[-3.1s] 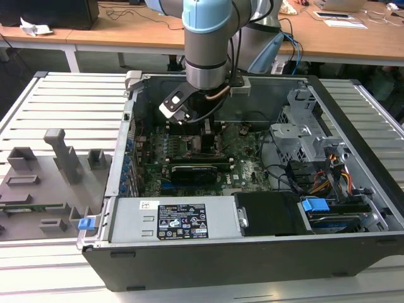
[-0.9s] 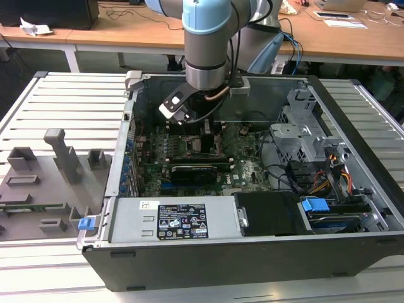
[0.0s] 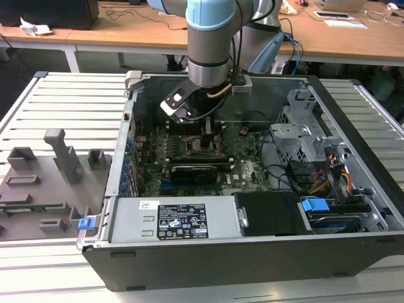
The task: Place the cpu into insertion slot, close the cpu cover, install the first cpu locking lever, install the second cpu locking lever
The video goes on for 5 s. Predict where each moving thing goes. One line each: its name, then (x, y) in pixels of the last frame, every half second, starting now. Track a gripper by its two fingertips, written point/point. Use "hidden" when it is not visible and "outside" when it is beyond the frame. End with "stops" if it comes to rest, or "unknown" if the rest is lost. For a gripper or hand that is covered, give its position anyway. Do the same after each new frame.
gripper: (205, 148)/(204, 142) (205, 144)/(205, 144) (205, 143)/(205, 143) (205, 143)/(205, 142) (205, 142)/(205, 142) (205, 141)/(205, 141) (205, 141)/(205, 141) (205, 141)/(205, 140) (205, 139)/(205, 139) stops

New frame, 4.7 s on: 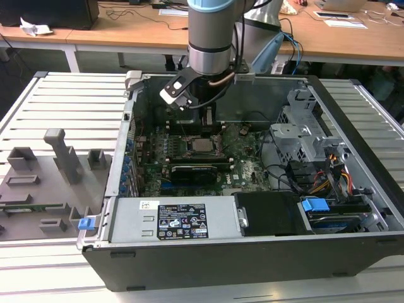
gripper: (206, 137)/(206, 137) (206, 136)/(206, 135) (206, 134)/(206, 133) (206, 131)/(206, 131) (206, 130)/(206, 130) (208, 131)/(208, 131) (211, 130)/(211, 130) (216, 129)/(216, 129) (224, 129)/(224, 129) (229, 129)/(229, 129) (232, 129)/(232, 129)

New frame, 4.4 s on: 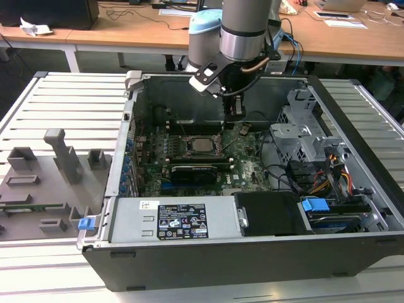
gripper: (228, 129)/(228, 129) (232, 129)/(231, 129) (235, 129)/(235, 129) (239, 129)/(239, 129) (241, 129)/(241, 128) (244, 129)/(244, 129) (243, 132)/(242, 132) (241, 132)/(241, 132) (239, 132)/(239, 132) (237, 132)/(237, 132) (235, 132)/(235, 132)

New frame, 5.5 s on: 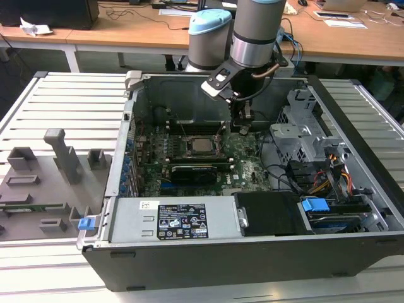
metal CPU socket cover: (219, 138) (218, 138) (218, 138) (217, 138) (217, 138) (217, 138) (216, 138) (216, 138) (210, 141) (203, 145) (203, 145)
gripper: (234, 132)/(234, 132) (233, 132)/(233, 132) (231, 132)/(231, 132) (230, 132)/(230, 132) (229, 132)/(229, 132) (228, 132)/(228, 132) (227, 132)/(227, 132) (226, 132)/(226, 132) (225, 132)/(225, 132) (222, 132)/(222, 132) (219, 135)/(219, 135)

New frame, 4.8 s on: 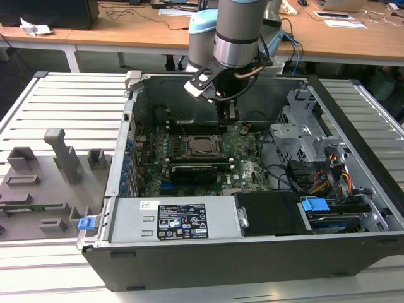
gripper: (221, 133)/(221, 133) (216, 135)/(215, 135) (210, 136)/(210, 136) (207, 138)/(207, 138) (204, 139)/(204, 139) (202, 139)/(202, 139) stops

